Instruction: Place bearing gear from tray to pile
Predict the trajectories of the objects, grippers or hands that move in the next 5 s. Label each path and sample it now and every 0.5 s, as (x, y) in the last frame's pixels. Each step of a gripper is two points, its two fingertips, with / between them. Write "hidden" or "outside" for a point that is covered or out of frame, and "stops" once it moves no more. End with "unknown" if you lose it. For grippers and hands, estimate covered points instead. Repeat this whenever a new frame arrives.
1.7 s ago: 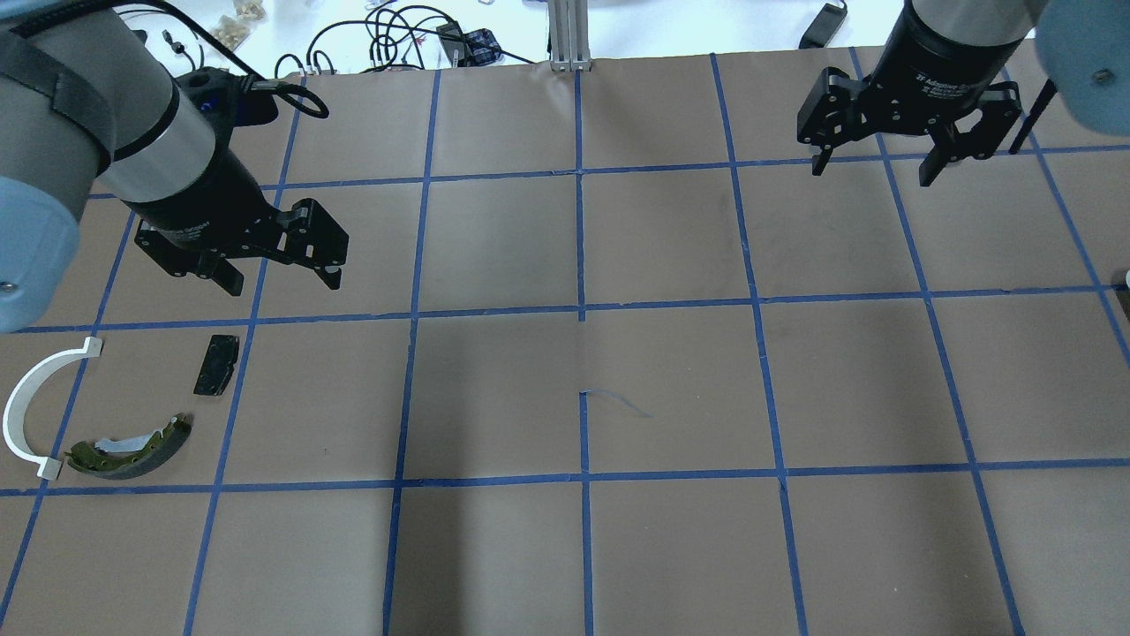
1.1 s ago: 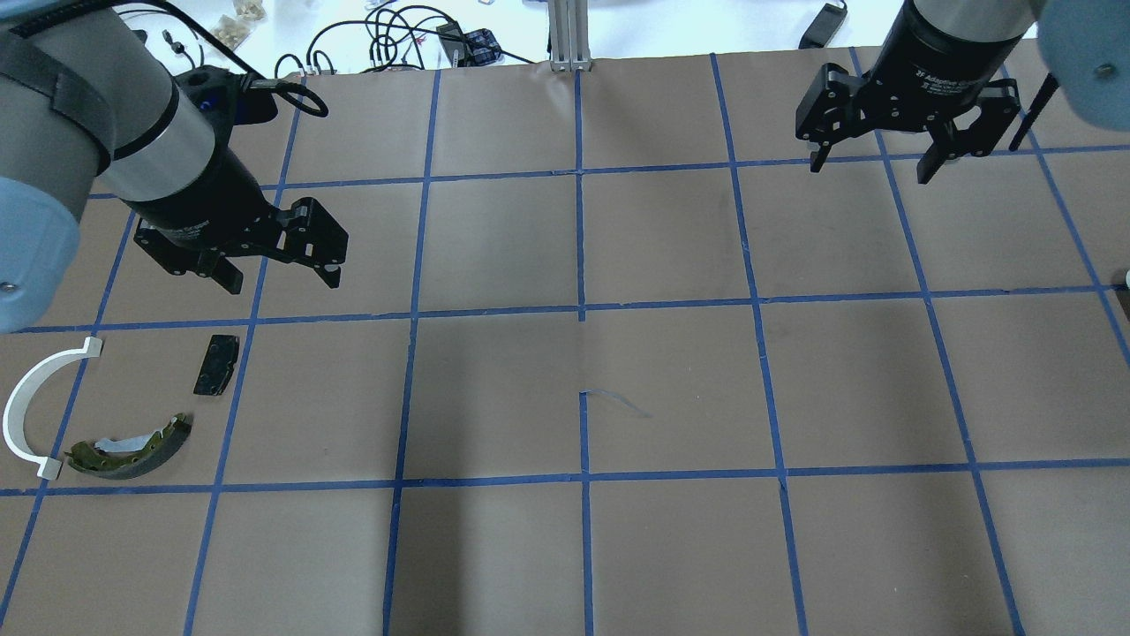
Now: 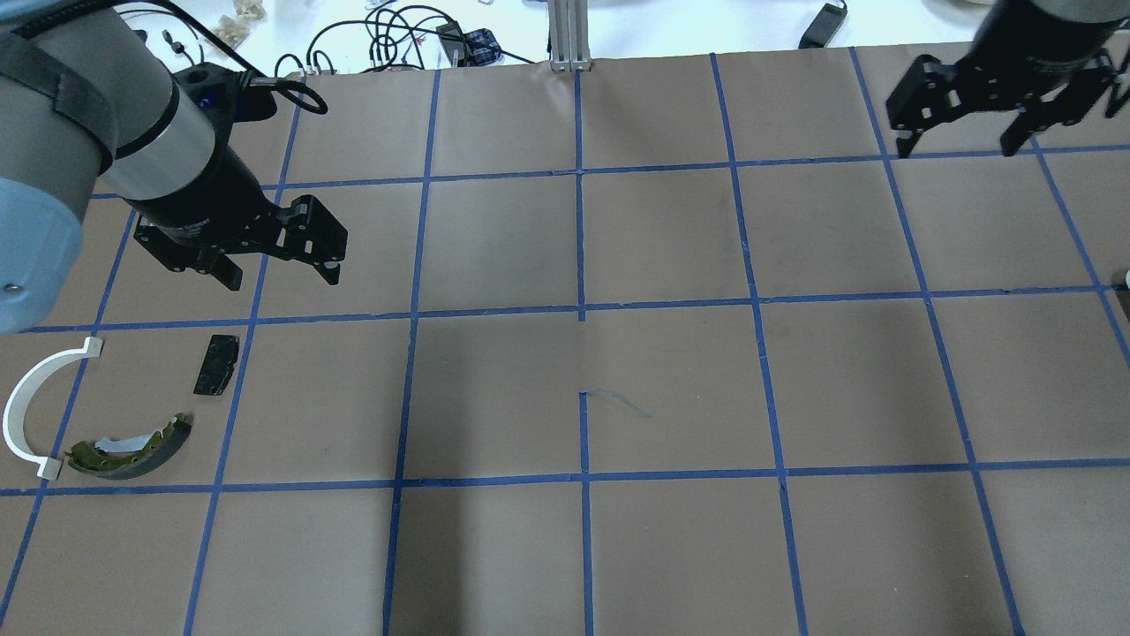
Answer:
small black bearing gear: hidden hidden hidden hidden hidden hidden hidden hidden hidden (934, 231) (871, 253)
robot's left gripper: (245, 283)/(334, 277) (244, 284)/(333, 279) (243, 285)/(332, 280) (244, 286)/(333, 280) (245, 291)/(334, 286) (246, 296)/(335, 292) (248, 295)/(336, 291) (247, 294)/(335, 289) (246, 294)/(334, 290) (245, 302)/(333, 297) (245, 312)/(332, 307)
robot's right gripper: (911, 150)/(1009, 148) (1109, 195)/outside outside outside outside outside outside outside outside (1041, 239)/(1060, 237) (804, 245)/(822, 246)

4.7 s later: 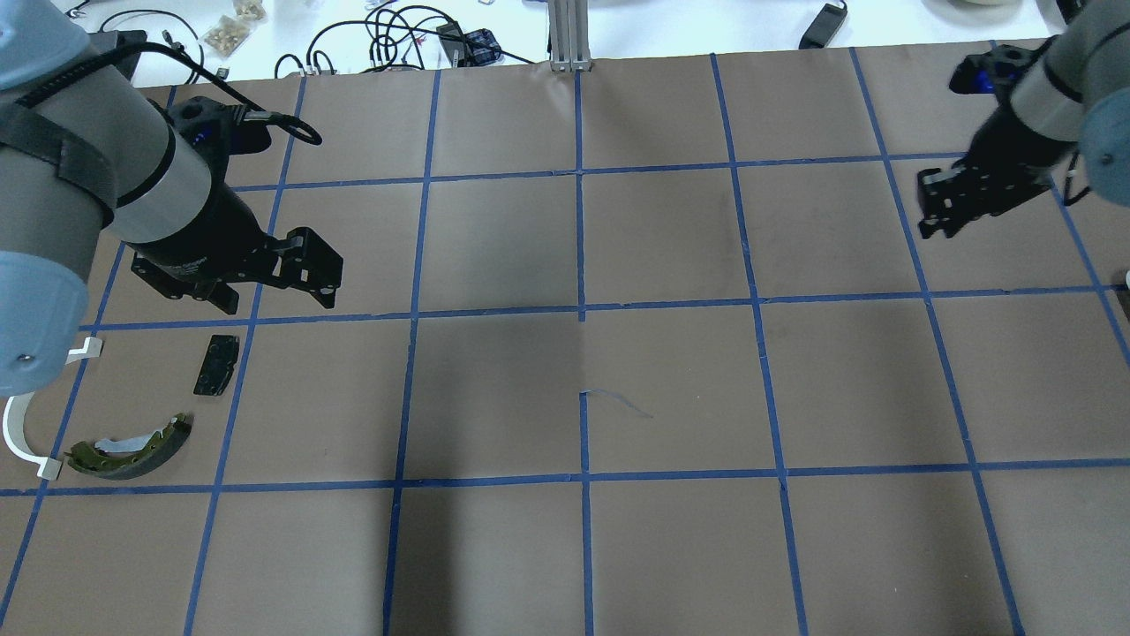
small black bearing gear: (934, 231) (817, 271) (700, 311) (583, 351) (574, 362) stops
robot's left gripper: (243, 306)/(331, 300) (246, 313)/(333, 308) (238, 316)/(325, 309) (244, 310)/(327, 303) (274, 303)/(355, 295) (367, 303)/(442, 301) (467, 314)/(535, 315) (518, 332)/(581, 332) (544, 350)/(603, 353) (552, 361)/(596, 364) (561, 367)/(585, 368)
robot's right gripper: (928, 233)/(947, 232) (710, 261)/(728, 263) (586, 345)/(603, 349) (567, 347)/(590, 353) (611, 276)/(677, 285) (779, 213)/(849, 216) (1031, 237)/(1100, 229) outside outside outside outside

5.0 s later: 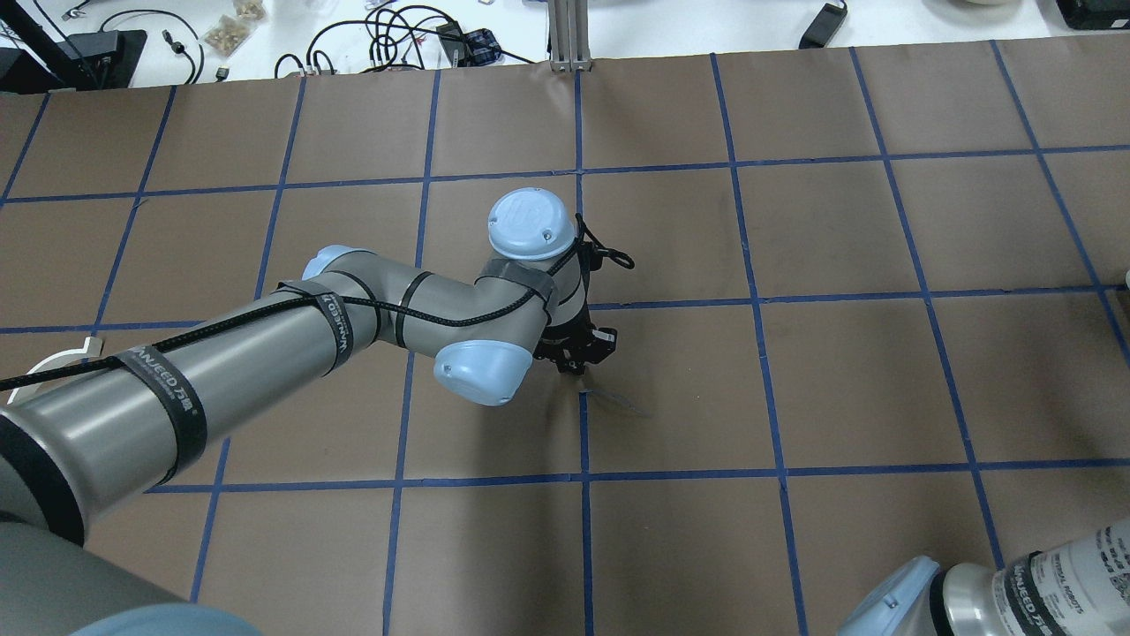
small black bearing gear: (574, 366) (554, 348) (464, 273) (327, 243) (212, 264) (146, 304) (149, 335) (152, 355) (156, 366) (160, 378) (161, 380)
small black bearing gear: hidden hidden hidden hidden hidden (1007, 242) (772, 267) (648, 295) (597, 325) (546, 355) (537, 360)
robot's left gripper: (562, 367)/(584, 368) (556, 354)/(571, 356) (459, 275)/(476, 277) (319, 242)/(336, 244) (203, 264)/(220, 266) (128, 307)/(143, 309) (133, 340)/(147, 344) (154, 356)/(167, 359) (160, 369)/(172, 372) (153, 376)/(166, 379) (136, 363)/(176, 371)
robot's right gripper: outside outside outside outside outside (1003, 232)/(1023, 232) (756, 262)/(775, 266) (598, 310)/(614, 319) (564, 341)/(577, 351) (548, 324)/(594, 356) (574, 221)/(638, 252)

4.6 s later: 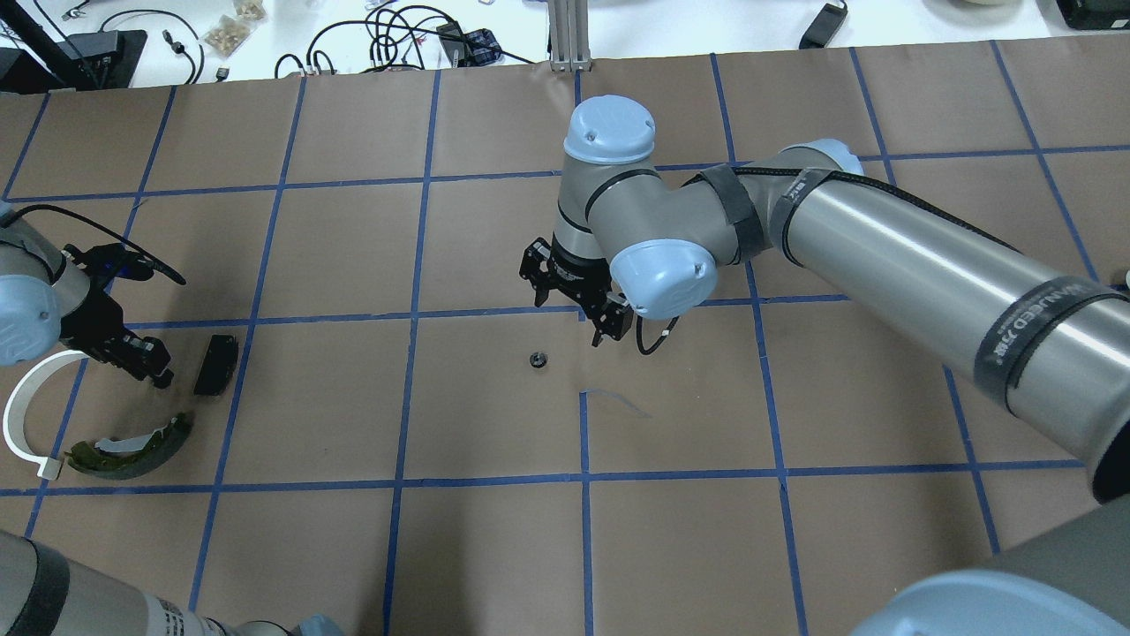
small black bearing gear: (537, 360) (537, 360) (537, 360) (537, 360) (537, 360) (537, 360) (537, 360) (537, 360) (537, 360) (533, 354) (483, 319)
robot's left gripper: (150, 376)/(168, 380) (137, 353)/(179, 361) (222, 271)/(272, 278) (362, 260)/(424, 263) (443, 286)/(506, 294) (487, 320)/(547, 330) (499, 352)/(557, 362) (506, 360)/(557, 369) (515, 363)/(553, 370) (526, 360)/(543, 363) (490, 323)/(506, 324)
robot's right gripper: (547, 309)/(599, 344) (588, 201)/(655, 231) (665, 142)/(755, 156) (743, 131)/(840, 127) (739, 135)/(833, 132) (743, 135)/(837, 135) (747, 165)/(841, 164) (745, 173)/(840, 172) stops

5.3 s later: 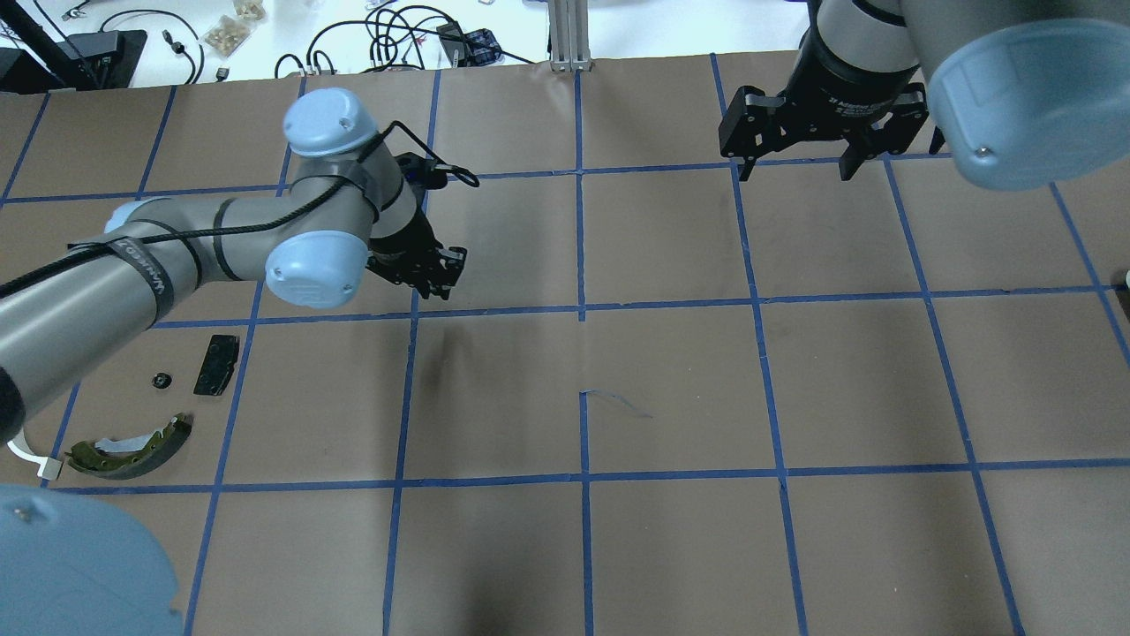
small black bearing gear: (434, 290) (295, 301) (161, 313) (131, 351) (136, 365) (141, 373) stops
robot's left gripper: (429, 293)/(445, 294) (284, 273)/(299, 274) (161, 313)/(175, 316) (123, 354)/(137, 356) (131, 365)/(144, 367) (135, 372)/(148, 374) (130, 378)/(144, 380) (113, 375)/(152, 380) (102, 339)/(148, 344) (126, 278)/(189, 273) (164, 225)/(245, 222)

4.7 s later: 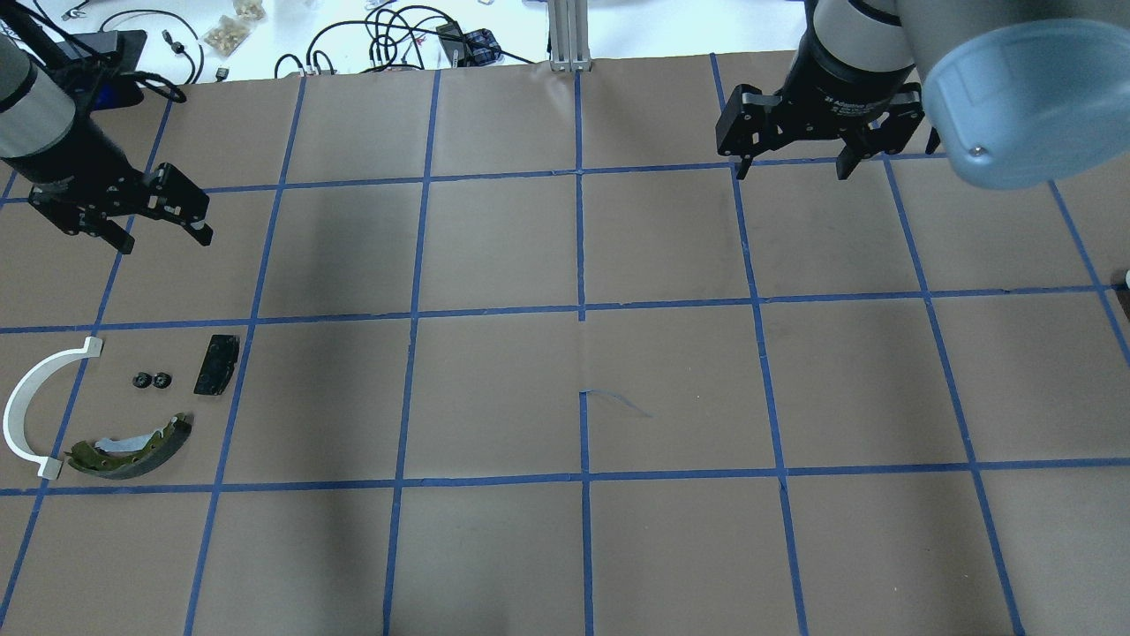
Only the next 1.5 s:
robot's left gripper: (136, 249)/(209, 241) (207, 225)/(292, 222) (269, 256)/(355, 247) (265, 254)/(353, 252)

